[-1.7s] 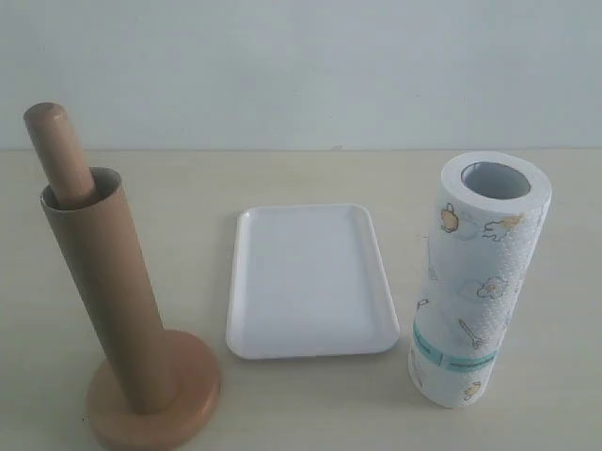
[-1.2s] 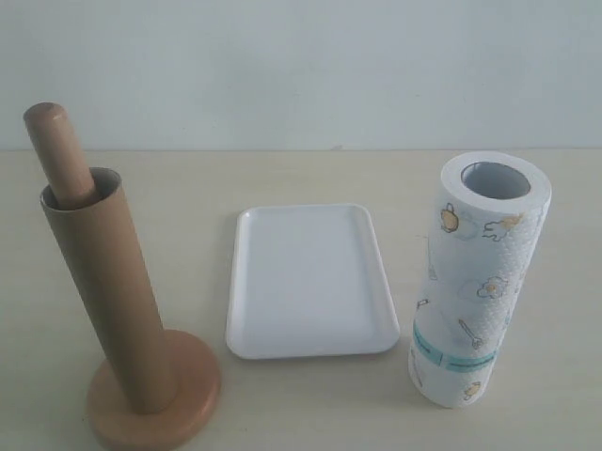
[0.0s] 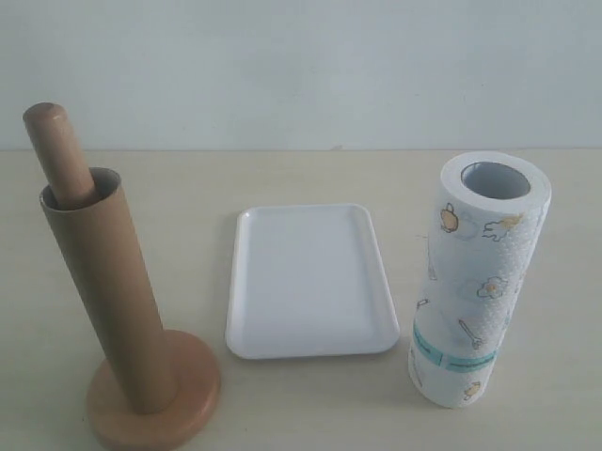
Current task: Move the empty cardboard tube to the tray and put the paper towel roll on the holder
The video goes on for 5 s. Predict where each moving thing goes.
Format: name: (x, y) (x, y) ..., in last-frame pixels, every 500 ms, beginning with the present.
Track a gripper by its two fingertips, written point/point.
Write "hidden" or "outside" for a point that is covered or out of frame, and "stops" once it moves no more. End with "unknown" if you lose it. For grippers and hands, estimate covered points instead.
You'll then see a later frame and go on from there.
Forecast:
brown cardboard tube: (113, 291) (113, 291) (113, 291) (113, 291) (113, 291) (113, 291) (113, 291) (124, 281) (111, 238) (76, 163) (53, 89)
wooden paper towel holder: (124, 301) (124, 301) (124, 301) (124, 301) (124, 301) (124, 301) (124, 301) (141, 311) (146, 312) (138, 304) (138, 304)
robot's left gripper: outside outside outside outside outside/(54, 263) (38, 215)/(110, 284) (87, 239)/(146, 302) (109, 264)/(139, 297) (119, 228)/(146, 268) (62, 117)/(100, 158) outside

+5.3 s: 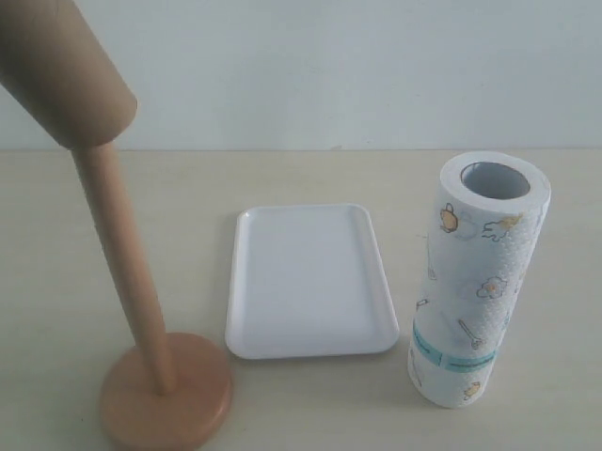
brown cardboard tube: (39, 45) (82, 25) (158, 22) (206, 35) (235, 85) (259, 143) (267, 164) (277, 216) (274, 239) (274, 245) (276, 247)
robot's left gripper: outside outside outside outside (233, 56)/(250, 33) (266, 136)/(280, 114) (269, 157)/(281, 138) (277, 205)/(290, 186) (275, 227)/(289, 208) (275, 234)/(289, 215) (275, 235)/(289, 215)

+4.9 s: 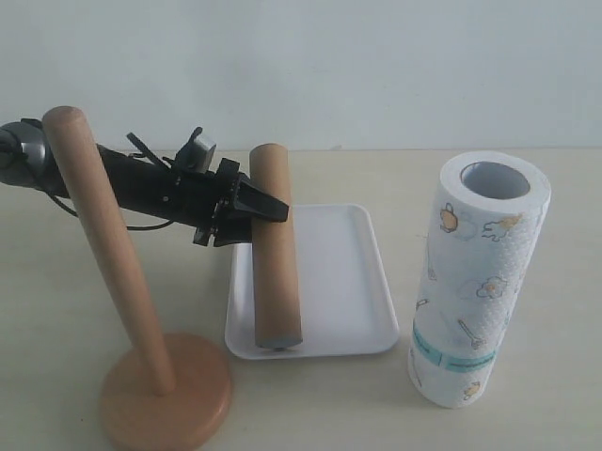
brown cardboard tube: (275, 246) (281, 249) (359, 252) (343, 252) (321, 252) (304, 252) (289, 252) (294, 252) (295, 252) (292, 252) (289, 252)
robot's left gripper: (275, 235)/(289, 215) (273, 237)/(291, 212) (272, 238)/(292, 211) (270, 236)/(289, 209) (217, 149)/(228, 131) (154, 80)/(155, 77) outside outside outside outside outside

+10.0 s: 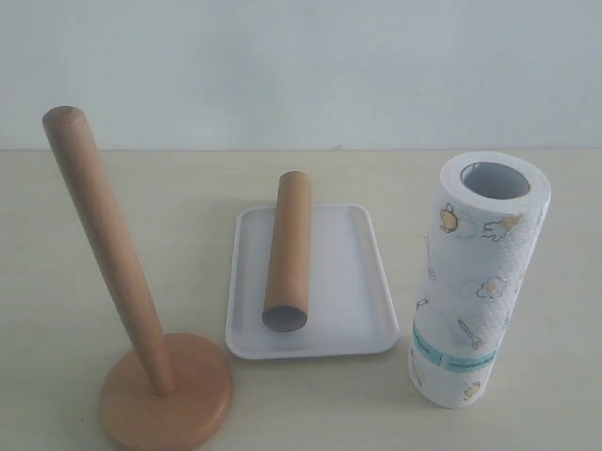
robot's right gripper: outside outside outside (544, 295)/(547, 294) (512, 328)/(576, 311) (514, 318)/(587, 290) (496, 310)/(571, 284) (440, 328)/(532, 288) (424, 297)/(516, 264) (406, 290)/(492, 261) (415, 286)/(483, 264)

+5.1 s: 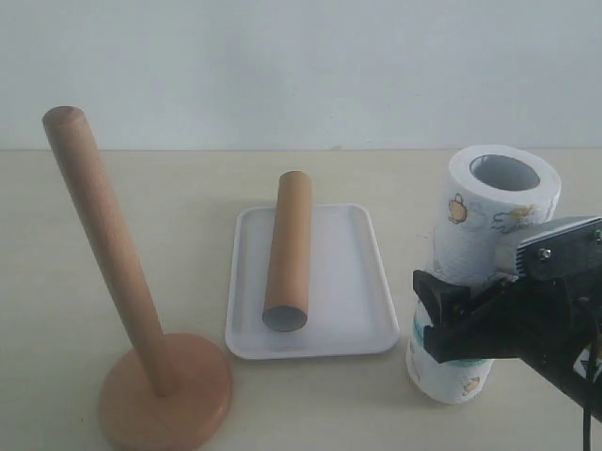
printed paper towel roll: (479, 272) (466, 169) (388, 42) (188, 22) (70, 30) (48, 71) (57, 124) (76, 163) (99, 194) (122, 224) (128, 244)
robot's right gripper: (416, 280)/(484, 259) (393, 180)/(468, 157) outside outside outside outside outside/(61, 36) outside/(101, 114) (46, 235)/(136, 185) (67, 256)/(153, 204) (81, 285)/(160, 231)

